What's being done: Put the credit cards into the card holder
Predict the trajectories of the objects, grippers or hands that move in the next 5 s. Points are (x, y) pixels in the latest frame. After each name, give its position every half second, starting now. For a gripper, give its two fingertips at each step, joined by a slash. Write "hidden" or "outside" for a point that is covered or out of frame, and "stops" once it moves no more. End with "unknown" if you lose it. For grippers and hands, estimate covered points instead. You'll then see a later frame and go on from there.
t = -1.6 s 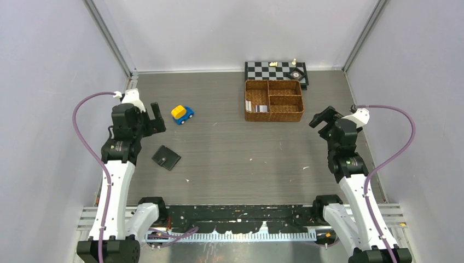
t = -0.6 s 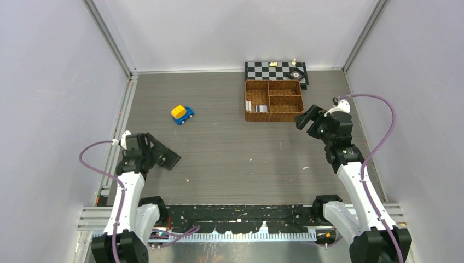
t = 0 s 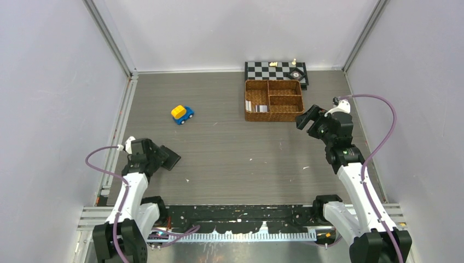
black card holder: (166, 158) (178, 150) (192, 145) (216, 152) (228, 163) (232, 168) stops
robot's left gripper: (154, 167)/(164, 155) (162, 158)/(170, 150) (184, 142)/(187, 141) (208, 147)/(209, 147) (225, 156)/(226, 156) (212, 152)/(221, 152) (211, 177)/(217, 174) (221, 176)/(227, 172) (223, 172)/(225, 171) stops
robot's right gripper: (297, 117)/(313, 124) (295, 119)/(311, 125) (288, 123)/(302, 129) (267, 128)/(282, 130) (244, 140)/(254, 141) (237, 150)/(244, 151) (228, 153)/(233, 154) (227, 157)/(231, 158) (227, 157)/(230, 158) (228, 158)/(230, 159) (230, 160)/(230, 160)

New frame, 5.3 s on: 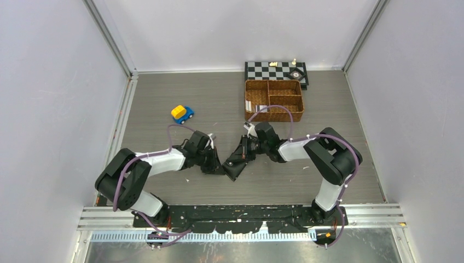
robot's left gripper: (223, 172)/(223, 172) (209, 163)/(216, 162) (214, 167)/(224, 165) (218, 165)/(224, 165) (218, 166)/(222, 165) (219, 166)/(222, 165) (219, 166)/(222, 166) (219, 166)/(222, 166) (220, 166)/(223, 166) stops

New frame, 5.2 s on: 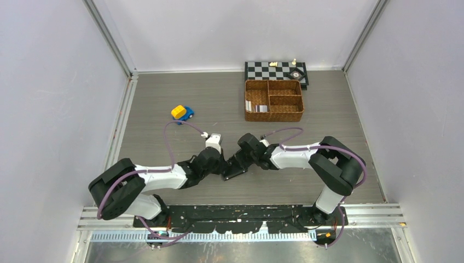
robot's right gripper: (231, 158)/(231, 158) (238, 157)/(239, 158) (235, 159)/(239, 162) (234, 163)/(239, 165) (233, 164)/(236, 165) (234, 164)/(234, 164) (234, 164)/(234, 164) (235, 161)/(235, 161) (235, 159)/(235, 159) (238, 156)/(238, 156) (245, 158)/(253, 163)

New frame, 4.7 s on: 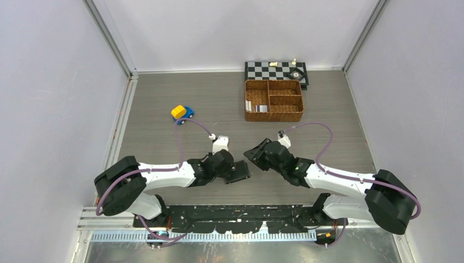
black card holder: (237, 172) (236, 177) (238, 180) (242, 180) (241, 180) (237, 177) (239, 176) (239, 176) (241, 175) (239, 175) (236, 173)
robot's left gripper: (225, 168)/(227, 168) (216, 171)/(227, 176) (223, 173)/(235, 181) (227, 174)/(238, 181) (226, 168)/(239, 178) (228, 176)/(238, 183) (229, 169)/(238, 177) (232, 171)/(239, 181) (237, 171)/(239, 174) (234, 172)/(234, 172) (229, 164)/(230, 164)
robot's right gripper: (245, 153)/(250, 157) (244, 165)/(253, 169) (245, 172)/(253, 176) (252, 181)/(260, 187) (247, 183)/(254, 189) (246, 167)/(251, 171) (244, 157)/(252, 161) (250, 165)/(259, 170) (248, 167)/(256, 172) (245, 166)/(254, 172) (243, 167)/(253, 172)

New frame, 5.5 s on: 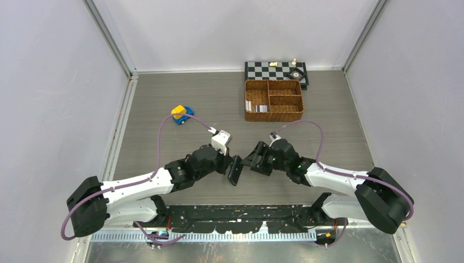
robot's left gripper: (232, 157)/(232, 158) (233, 158)/(234, 159) (233, 158)/(234, 158) (232, 157)/(232, 157) (227, 156)/(227, 157) (225, 156)/(226, 156) (223, 160)/(224, 160) (224, 161)/(224, 161) (223, 160)/(224, 161) (214, 158)/(226, 160) (212, 163)/(227, 165)
robot's right gripper: (241, 163)/(250, 168) (236, 165)/(245, 171) (235, 163)/(244, 169) (236, 164)/(244, 169) (238, 164)/(242, 166) (239, 165)/(239, 165) (237, 165)/(238, 165) (235, 164)/(236, 165) (236, 165)/(236, 166) (246, 170)/(247, 171) (249, 172)/(250, 172)

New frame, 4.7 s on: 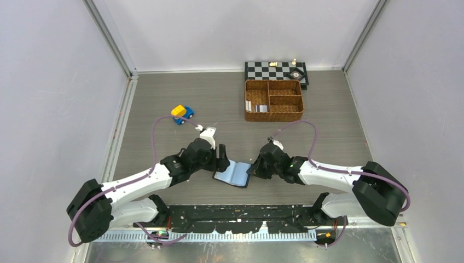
robot's left gripper: (215, 159)/(229, 162) (212, 165)/(225, 167) (213, 172)/(222, 172) (216, 173)/(219, 172) (219, 173)/(221, 173) (207, 155)/(221, 154) (195, 143)/(211, 142) stops
robot's right gripper: (248, 172)/(249, 172) (249, 172)/(250, 172) (250, 173)/(250, 174) (250, 173)/(252, 174) (254, 140)/(269, 145) (250, 113)/(266, 114) (243, 105)/(259, 105) (240, 108)/(254, 108) (239, 108)/(252, 109) stops

